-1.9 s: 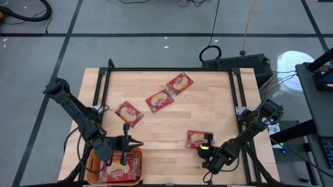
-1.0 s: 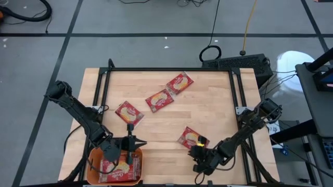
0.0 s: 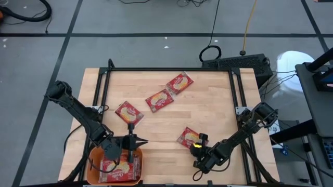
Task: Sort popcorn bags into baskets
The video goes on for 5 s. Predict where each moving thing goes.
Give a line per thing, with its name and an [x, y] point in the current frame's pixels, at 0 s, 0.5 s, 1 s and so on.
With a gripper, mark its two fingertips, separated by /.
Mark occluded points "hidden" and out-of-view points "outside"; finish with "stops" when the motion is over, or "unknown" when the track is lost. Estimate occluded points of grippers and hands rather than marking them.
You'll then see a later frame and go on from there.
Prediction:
red popcorn bag: [193, 140] [187, 141] [187, 142] [187, 142] [187, 141] [187, 140] [187, 139] [187, 139] [182, 135] [176, 130] [170, 130]
robot's left gripper: [148, 141]/[148, 142] [150, 141]/[150, 142] [155, 144]/[155, 148] [156, 142]/[155, 146] [156, 142]/[156, 146] [157, 139]/[157, 143] [156, 141]/[156, 144] [157, 140]/[157, 143] [158, 137]/[158, 140] [159, 139]/[158, 144] [163, 131]/[161, 139]
robot's right gripper: [191, 148]/[191, 148] [183, 148]/[183, 148] [181, 156]/[182, 155] [194, 160]/[194, 154] [193, 156]/[193, 153] [184, 153]/[184, 153] [186, 161]/[185, 158] [191, 154]/[190, 148] [186, 147]/[186, 147] [177, 141]/[177, 141] [172, 135]/[172, 135]

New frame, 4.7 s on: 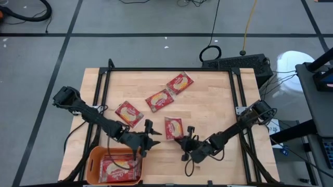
red popcorn bag: [174, 128] [168, 131] [163, 133] [161, 134] [148, 132] [130, 138] [121, 151] [119, 157] stops
orange plastic basket: [114, 166] [118, 164] stops
robot's left gripper: [162, 135]/[160, 142] [162, 132]/[160, 139] [163, 129]/[161, 136] [160, 132]/[160, 133] [142, 127]/[142, 128] [124, 136]/[124, 137] [113, 150]/[113, 152] [115, 156]/[115, 157] stops
robot's right gripper: [175, 139]/[175, 139] [172, 134]/[172, 134] [170, 135]/[170, 135] [168, 135]/[168, 135] [168, 140]/[169, 136] [156, 158]/[157, 155] [152, 161]/[152, 161] [152, 161]/[152, 161] [149, 160]/[149, 160] [149, 163]/[149, 163] [154, 169]/[154, 169]

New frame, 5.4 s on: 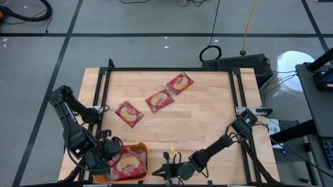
red popcorn bag: [119, 156] [119, 156] [121, 158] [125, 164] stops
robot's left gripper: [115, 154]/[115, 155] [116, 153]/[116, 155] [120, 156]/[120, 157] [122, 165]/[122, 166] [119, 167]/[119, 168] [126, 158]/[126, 159] [125, 158]/[125, 159] [125, 163]/[125, 167] [128, 174]/[128, 180] [125, 170]/[126, 180] [130, 163]/[130, 168]
robot's right gripper: [152, 174]/[152, 174] [150, 167]/[150, 167] [149, 164]/[149, 164] [156, 158]/[156, 158] [158, 156]/[158, 156] [162, 156]/[162, 156] [163, 155]/[163, 155] [164, 156]/[164, 156] stops

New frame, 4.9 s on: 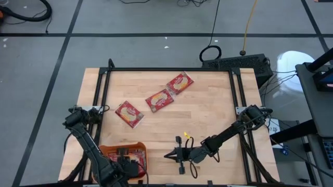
red popcorn bag: [159, 100] [159, 100] [159, 100] [159, 100] [159, 100] [159, 100] [159, 100] [160, 100] [159, 102] [155, 105] [153, 107]
robot's left gripper: [129, 163]/[128, 170] [127, 164]/[126, 165] [119, 162]/[119, 162] [121, 156]/[121, 157] [128, 141]/[128, 141] [134, 130]/[134, 131] [137, 123]/[137, 123] [140, 120]/[141, 121] [142, 115]/[143, 116] [150, 112]/[152, 119] [150, 108]/[152, 115]
robot's right gripper: [164, 157]/[164, 156] [165, 158]/[165, 158] [163, 154]/[163, 154] [160, 146]/[160, 145] [155, 122]/[155, 122] [163, 107]/[164, 105] [174, 103]/[174, 98] [173, 103]/[173, 99] [172, 106]/[172, 106] [162, 112]/[162, 112] [158, 112]/[158, 112]

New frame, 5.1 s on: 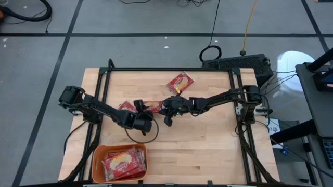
red popcorn bag: [153, 107] [152, 108] [151, 109] [147, 112] [140, 121] [133, 135] [127, 150] [121, 164] stops
robot's left gripper: [149, 107]/[150, 113] [148, 107]/[149, 111] [148, 109]/[149, 110] [142, 112]/[143, 113] [133, 120]/[133, 121] [129, 137]/[129, 139] [124, 152]/[124, 153] [117, 159]/[117, 161] [120, 159]/[120, 160] [117, 164]/[118, 167] [119, 174]/[119, 180]
robot's right gripper: [158, 112]/[158, 112] [158, 113]/[158, 113] [158, 112]/[158, 112] [160, 113]/[161, 109] [166, 127]/[166, 125] [181, 139]/[181, 139] [188, 151]/[188, 151] stops

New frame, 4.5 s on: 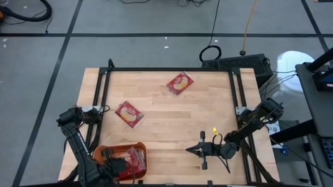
red popcorn bag: [130, 114] [130, 114] [130, 114] [130, 114] [130, 114] [130, 114] [130, 114] [130, 114] [130, 114] [132, 113] [140, 110]
robot's left gripper: [117, 164]/[118, 167] [119, 174]/[119, 180] [118, 175]/[117, 185] [129, 167]/[127, 173] [137, 148]/[136, 152] [136, 117]/[136, 120] [137, 110]/[138, 113] [145, 110]/[146, 113] [131, 114]/[133, 117] [125, 111]/[127, 113] [141, 104]/[142, 106]
robot's right gripper: [186, 150]/[186, 150] [186, 150]/[186, 150] [186, 150]/[186, 150] [186, 150]/[186, 150] [182, 142]/[182, 142] [181, 138]/[181, 138] [176, 116]/[176, 116] [172, 96]/[172, 96] [170, 100]/[170, 100] [168, 105]/[168, 105] [167, 110]/[167, 110]

